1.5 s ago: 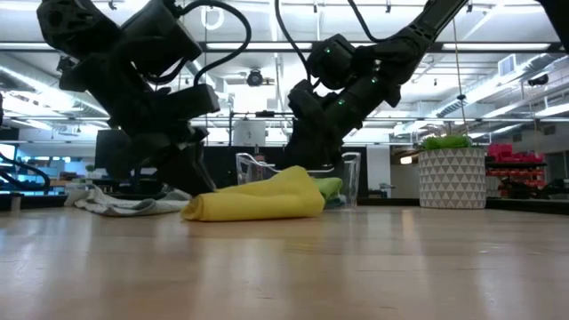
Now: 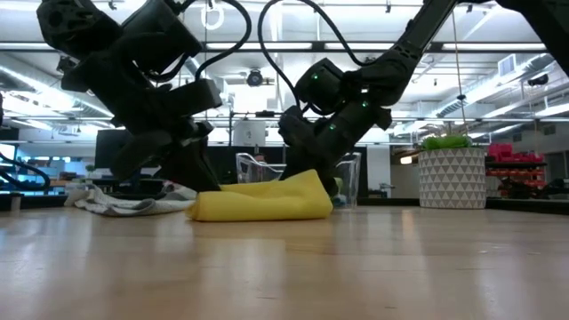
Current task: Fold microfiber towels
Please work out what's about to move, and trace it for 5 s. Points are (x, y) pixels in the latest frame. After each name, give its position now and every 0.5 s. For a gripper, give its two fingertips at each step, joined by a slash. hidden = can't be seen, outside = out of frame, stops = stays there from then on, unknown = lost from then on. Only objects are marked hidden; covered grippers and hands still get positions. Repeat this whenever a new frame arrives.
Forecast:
yellow microfiber towel: (264, 201) (257, 200) (251, 199) (254, 200) (254, 202) stops
robot's left gripper: (221, 197)/(221, 197) (208, 204)/(208, 204) (204, 202)/(204, 206) (212, 154)/(208, 154) (243, 206)/(243, 206) (244, 210)/(244, 210) (250, 204)/(250, 204) (255, 183)/(255, 183) (237, 202)/(238, 203) (228, 198)/(228, 198) (202, 153)/(196, 155)
robot's right gripper: (272, 199)/(272, 199) (281, 204)/(282, 205) (284, 207)/(285, 208) (286, 209)/(287, 209) (286, 209)/(287, 210) (308, 142)/(317, 147) (271, 171)/(272, 171) (281, 209)/(281, 209) stops

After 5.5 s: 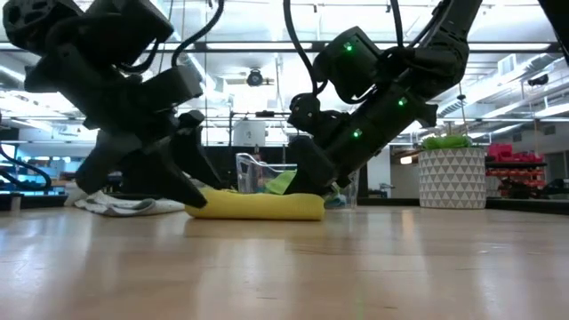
yellow microfiber towel: (254, 205) (254, 204) (257, 203) (268, 197) (279, 192) (288, 185) (291, 175) (305, 118) (303, 143) (301, 168) (300, 174)
robot's left gripper: (219, 187)/(203, 205) (214, 205)/(203, 220) (208, 211)/(206, 213) (238, 188)/(238, 189) (242, 185)/(242, 185) (249, 178)/(248, 180) (220, 154)/(220, 156) (197, 130)/(196, 125) stops
robot's right gripper: (280, 208)/(280, 208) (278, 207)/(278, 207) (285, 168)/(288, 170) (275, 166)/(284, 158) (273, 199)/(276, 186) (276, 206)/(279, 195) (280, 180)/(281, 178) (296, 114)/(297, 114) (291, 135)/(291, 136) (293, 167)/(293, 168) (295, 174)/(298, 176)

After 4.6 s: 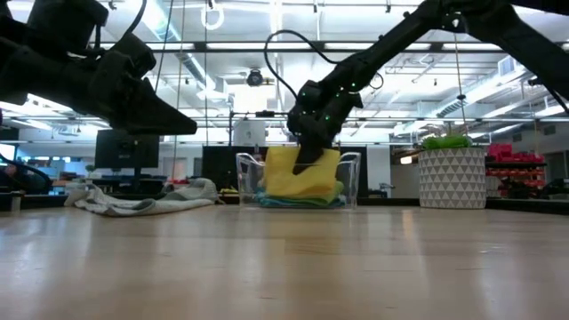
robot's right gripper: (293, 171)/(294, 172) (295, 173)/(299, 175) (294, 133)/(299, 135) (293, 171)/(293, 172) (302, 182)/(302, 182) (292, 162)/(294, 163) (288, 180)/(288, 180) (311, 161)/(312, 161) (320, 134)/(320, 134) (329, 90)/(330, 91) (341, 69)/(341, 70)

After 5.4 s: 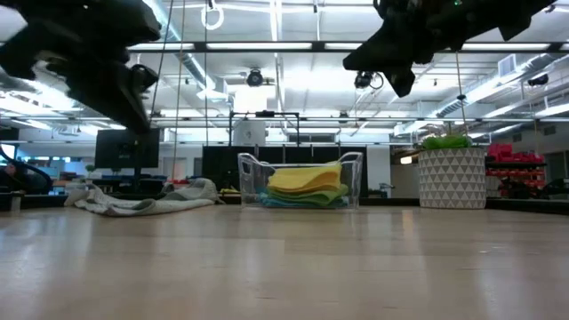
grey waffle-weave towel: (147, 201) (147, 201) (147, 201) (147, 201) (137, 201) (80, 197) (82, 216) (82, 216) (82, 216) (116, 201) (150, 186)
robot's left gripper: (153, 134)/(151, 134) (114, 151)/(97, 151) (106, 185)/(84, 194) (120, 207)/(106, 217) (102, 212)/(100, 213) outside outside (2, 147)/outside (28, 179)/outside (39, 193)/(26, 196) (156, 132)/(154, 133)
robot's right gripper: (344, 67)/(344, 67) (340, 68)/(340, 69) (340, 62)/(340, 63) (342, 52)/(342, 52) (346, 42)/(346, 42) (347, 40)/(347, 41) (357, 22)/(357, 23) (365, 5)/(364, 6) (355, 14)/(355, 15) (347, 22)/(347, 23) (346, 24)/(346, 24)

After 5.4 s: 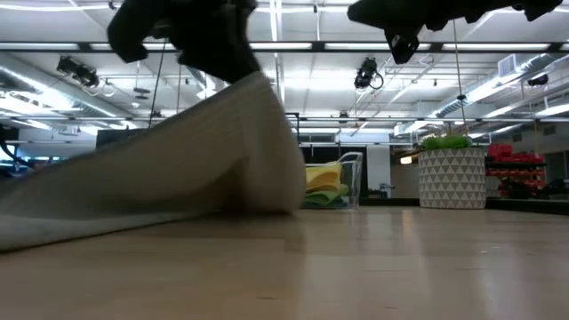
grey waffle-weave towel: (178, 173) (222, 177) (235, 199) (240, 225) (244, 252) stops
robot's left gripper: (261, 93)/(261, 94) (344, 93)/(341, 92) outside (118, 135)/(116, 135) (144, 157)/(144, 157) (134, 170)/(133, 170) (120, 211)/(120, 212) (131, 200)/(130, 200) (134, 181)/(130, 185) (116, 213)/(111, 213) (139, 189)/(138, 190)
robot's right gripper: (349, 19)/(349, 19) outside (374, 8)/(372, 12) (336, 154)/(336, 154) (335, 202)/(335, 202) (370, 210)/(370, 210) (365, 159)/(365, 159) (357, 151)/(357, 151) (351, 137)/(351, 138) stops

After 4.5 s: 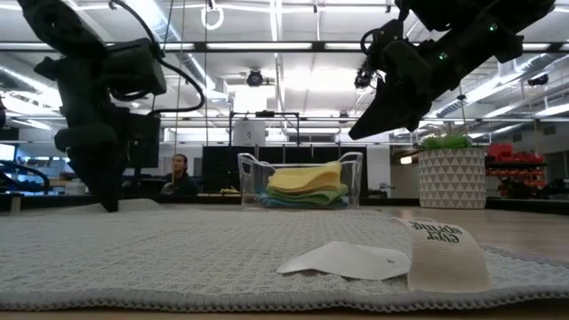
grey waffle-weave towel: (247, 255) (245, 254) (244, 252) (244, 252) (244, 252) (244, 252) (241, 250) (234, 245) (236, 248) stops
robot's left gripper: (116, 213)/(111, 213) (139, 189)/(138, 190) (104, 189)/(85, 186) (116, 195)/(94, 188) (110, 195)/(98, 187) (116, 210)/(101, 203) (120, 186)/(119, 185) (147, 167)/(147, 167) (146, 164)/(142, 168) (13, 118)/outside outside
robot's right gripper: (351, 137)/(351, 137) (351, 137)/(351, 137) (351, 137)/(351, 137) (351, 137)/(351, 137) (351, 136)/(351, 136) (351, 135)/(351, 135) (351, 134)/(352, 134) (351, 134)/(351, 134) (359, 108)/(359, 108) (406, 68)/(403, 69) outside/(510, 142)

